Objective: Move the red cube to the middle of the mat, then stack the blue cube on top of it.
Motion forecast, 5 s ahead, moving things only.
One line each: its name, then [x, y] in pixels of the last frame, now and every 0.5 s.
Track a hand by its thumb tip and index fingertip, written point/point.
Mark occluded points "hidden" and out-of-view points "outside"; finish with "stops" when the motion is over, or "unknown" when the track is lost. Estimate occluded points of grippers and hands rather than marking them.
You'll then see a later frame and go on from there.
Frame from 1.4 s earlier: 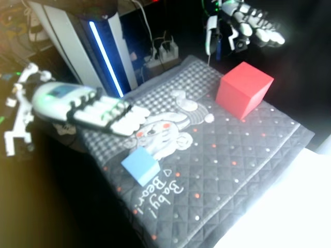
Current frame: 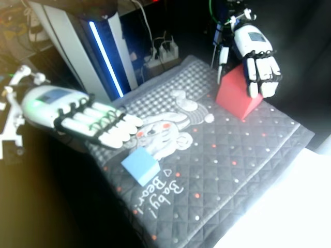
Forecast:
red cube: [244, 90] [234, 85] [223, 82] [206, 107] [202, 115] stops
blue cube: [141, 166] [141, 166] [141, 166] [141, 166] [141, 166] [141, 166] [147, 161] [152, 156] [164, 124] [184, 92] [200, 96]
left robot hand: [101, 126]/[141, 123] [101, 127]/[141, 125] [103, 126]/[143, 122] [103, 126]/[143, 123] [102, 127]/[142, 126] [120, 139]/[174, 148] [126, 143]/[172, 148] [131, 146]/[169, 149] [142, 124]/[180, 117] [158, 98]/[200, 81] [175, 101]/[217, 84]
right robot hand: [219, 83]/[253, 97] [210, 78]/[236, 80] [195, 58]/[216, 71] [184, 85]/[206, 112] [174, 78]/[210, 98] [201, 59]/[253, 54] [206, 54]/[263, 42] [212, 49]/[272, 30] [215, 47]/[278, 28] [219, 48]/[288, 40] [223, 49]/[288, 41]

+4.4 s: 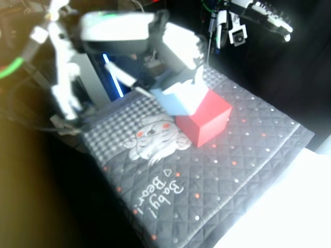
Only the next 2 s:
blue cube: [180, 91] [199, 97] [204, 93] [209, 89] [213, 87]
left robot hand: [154, 98]/[197, 79] [176, 102]/[216, 87] [171, 98]/[221, 75] [166, 94]/[227, 64] [163, 92]/[230, 57]
right robot hand: [218, 48]/[288, 39] [223, 49]/[288, 41] [224, 49]/[290, 40] stops

